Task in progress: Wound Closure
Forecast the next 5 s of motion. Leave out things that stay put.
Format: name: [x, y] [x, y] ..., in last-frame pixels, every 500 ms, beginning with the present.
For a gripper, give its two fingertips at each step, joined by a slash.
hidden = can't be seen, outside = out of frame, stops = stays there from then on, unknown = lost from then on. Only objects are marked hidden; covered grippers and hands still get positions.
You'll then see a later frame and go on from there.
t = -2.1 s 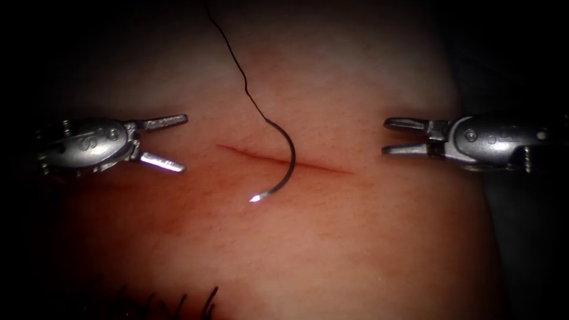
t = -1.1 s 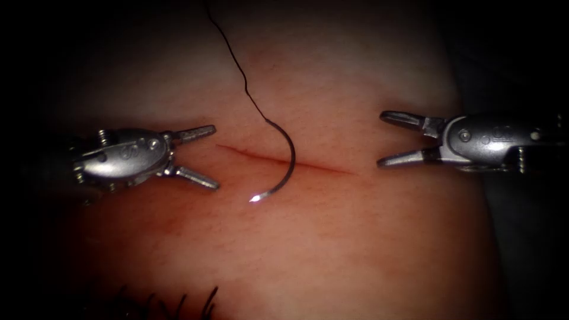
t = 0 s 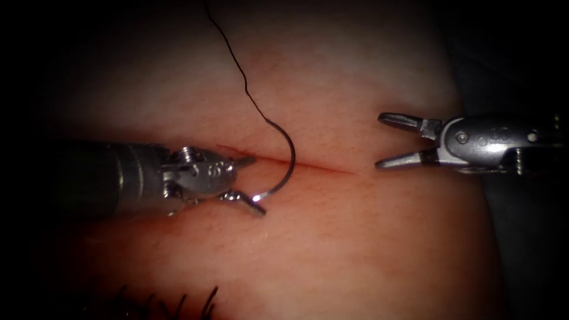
curved suture needle: [281, 162] [284, 162] [294, 160] [283, 150] [281, 138] [277, 127] [280, 130] [282, 134] [285, 138] [289, 139] [294, 137]
black suture thread: [236, 61] [240, 61] [251, 61] [253, 57] [259, 43] [247, 37] [252, 38] [260, 39] [270, 40] [274, 40] [269, 40]
left gripper: [255, 160]/[265, 212] [263, 171]/[270, 215] [269, 188]/[270, 196] [258, 183]/[259, 188] [256, 176]/[257, 182] [253, 169]/[256, 176] [254, 170]/[259, 179] [253, 167]/[259, 182] [251, 159]/[261, 184] [256, 146]/[265, 184] [268, 126]/[275, 181]
right gripper: [379, 117]/[375, 164] [377, 118]/[373, 166] [374, 118]/[370, 166] [364, 113]/[352, 160] [338, 101]/[315, 137] [327, 118]/[299, 148] [308, 109]/[277, 138] [299, 104]/[272, 127] [293, 102]/[275, 116] [289, 98]/[278, 108] [289, 93]/[281, 105]

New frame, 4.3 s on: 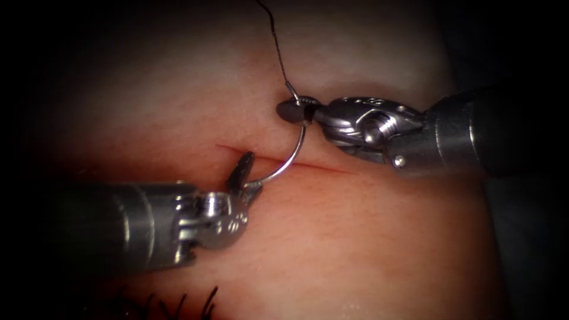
curved suture needle: [287, 140] [292, 138] [298, 135] [300, 128] [295, 122] [289, 121] [286, 123] [273, 104] [266, 95] [265, 98] [265, 100]
black suture thread: [276, 40] [271, 40] [266, 40] [261, 38] [256, 37] [242, 43] [228, 52] [181, 72] [181, 76] stops
left gripper: [251, 154]/[261, 185] [263, 134]/[271, 182] [276, 115]/[281, 179] [286, 111]/[288, 178] [293, 113]/[291, 174] [297, 124]/[295, 163] [301, 138]/[300, 152] [296, 117]/[295, 125] [273, 102]/[274, 111] stops
right gripper: [289, 100]/[277, 109] [289, 95]/[280, 106] [290, 89]/[282, 103] [287, 81]/[282, 97] [281, 75]/[276, 92] [273, 77]/[269, 95] [268, 82]/[264, 102] [280, 48]/[263, 102] [289, 45]/[261, 97] [282, 45]/[251, 96] [275, 44]/[244, 98]

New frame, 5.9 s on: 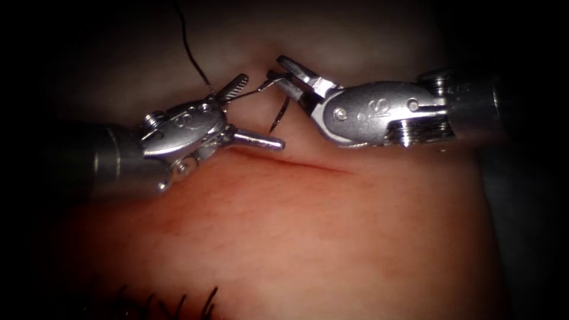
curved suture needle: [280, 97] [286, 108] [289, 116] [285, 111] [275, 95] [263, 91] [259, 94] [255, 97] [249, 100] [247, 103] [246, 111]
black suture thread: [200, 68] [255, 44] [286, 30] [263, 24] [226, 21] [207, 41] [186, 60] [169, 75] [159, 82] [153, 90] [150, 102]
left gripper: [245, 77]/[284, 145] [231, 93]/[252, 165] [221, 109]/[229, 172] [227, 133]/[229, 163] [240, 158]/[241, 168] [241, 165]/[243, 175] [239, 167]/[241, 179] [237, 169]/[239, 182] [235, 171]/[238, 183] [235, 172]/[237, 185] [227, 177]/[230, 190]
right gripper: [279, 59]/[269, 74] [285, 66]/[276, 80] [287, 73]/[279, 86] [281, 70]/[274, 84] [269, 57]/[264, 71] [256, 54]/[251, 68] [250, 61]/[245, 75] [243, 68]/[239, 82] [237, 73]/[233, 87] [233, 76]/[230, 90] [232, 83]/[230, 97]

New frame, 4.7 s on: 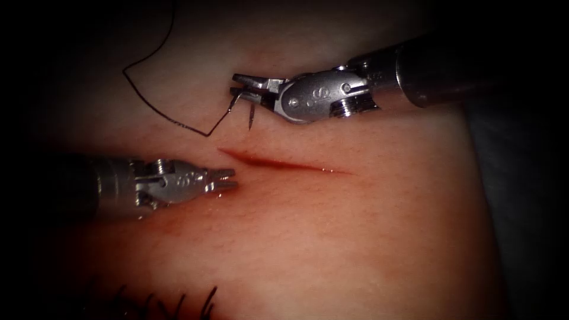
curved suture needle: [247, 104] [244, 116] [240, 140] [237, 151] [237, 155] [249, 148] [249, 137] [248, 127] [248, 113] [249, 97] [246, 102]
black suture thread: [151, 93] [149, 108] [146, 125] [146, 131] [145, 129] [156, 121] [160, 109] [164, 97] [169, 74] [171, 30] [168, 28]
left gripper: [235, 172]/[237, 185] [222, 180]/[225, 193] [205, 173]/[208, 188] [204, 172]/[205, 187] [205, 172]/[206, 187] [221, 167]/[222, 181] [227, 168]/[229, 183] [233, 170]/[235, 184] [237, 171]/[240, 185] [236, 174]/[237, 187] [233, 175]/[234, 189]
right gripper: [233, 76]/[230, 91] [232, 87]/[229, 100] [229, 116]/[226, 129] [227, 129]/[223, 141] [229, 134]/[225, 147] [244, 131]/[240, 143] [243, 117]/[239, 129] [242, 103]/[238, 116] [242, 87]/[237, 100] [242, 72]/[235, 82] [236, 73]/[228, 81]

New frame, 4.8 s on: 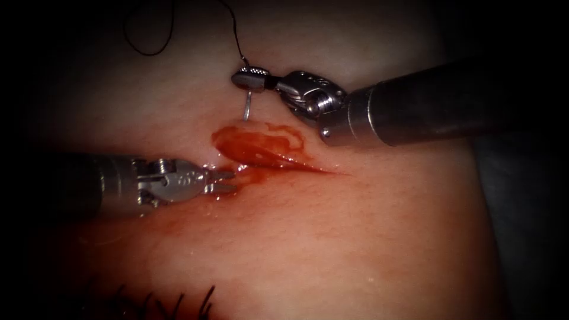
curved suture needle: [248, 99] [242, 107] [237, 117] [233, 128] [236, 132] [239, 132] [241, 135] [239, 144] [239, 147] [241, 149] [243, 151]
black suture thread: [170, 27] [166, 29] [165, 32] [160, 41] [164, 44] [173, 36] [180, 33] [189, 36] [192, 39] [191, 39] [199, 40]
left gripper: [235, 174]/[236, 188] [230, 175]/[231, 189] [226, 175]/[227, 189] [221, 174]/[221, 188] [214, 172]/[215, 187] [213, 172]/[215, 187] [212, 172]/[214, 188] [214, 172]/[216, 189] [220, 156]/[216, 188] [242, 153]/[232, 191] [254, 164]/[249, 182]
right gripper: [240, 70]/[232, 79] [231, 76]/[223, 84] [227, 95]/[220, 101] [221, 105]/[213, 114] [227, 80]/[208, 109] [229, 82]/[217, 99] [229, 88]/[222, 97] [229, 101]/[222, 108] [251, 76]/[235, 96] [273, 65]/[255, 88] [277, 67]/[259, 89]

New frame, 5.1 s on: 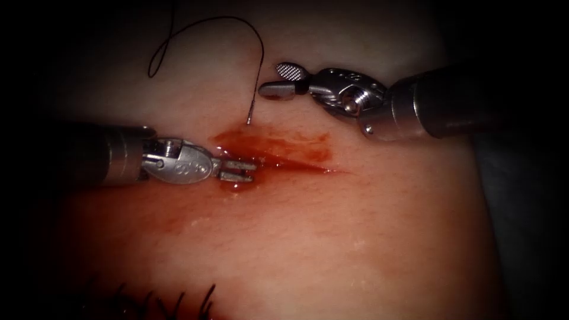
curved suture needle: [244, 151] [229, 162] [216, 169] [204, 162] [195, 89] [195, 43] [198, 42] [206, 99] [209, 118] [210, 127] [212, 130]
black suture thread: [201, 40] [192, 55] [184, 71] [185, 88] [204, 84] [216, 79] [217, 74] [212, 77] stops
left gripper: [255, 167]/[252, 180] [234, 168]/[230, 181] [215, 169]/[211, 182] [202, 169]/[196, 183] [200, 94]/[197, 111] [207, 43]/[206, 60] [213, 49]/[211, 66] [229, 132]/[226, 145] [235, 161]/[232, 172] [238, 176]/[235, 186] [242, 179]/[239, 190]
right gripper: [276, 68]/[259, 90] [280, 72]/[266, 102] [283, 77]/[271, 113] [283, 84]/[269, 116] [280, 89]/[267, 109] [279, 91]/[268, 108] [278, 90]/[266, 107] [272, 85]/[260, 105] [251, 98]/[242, 118] [227, 116]/[222, 134] [214, 123]/[207, 140]

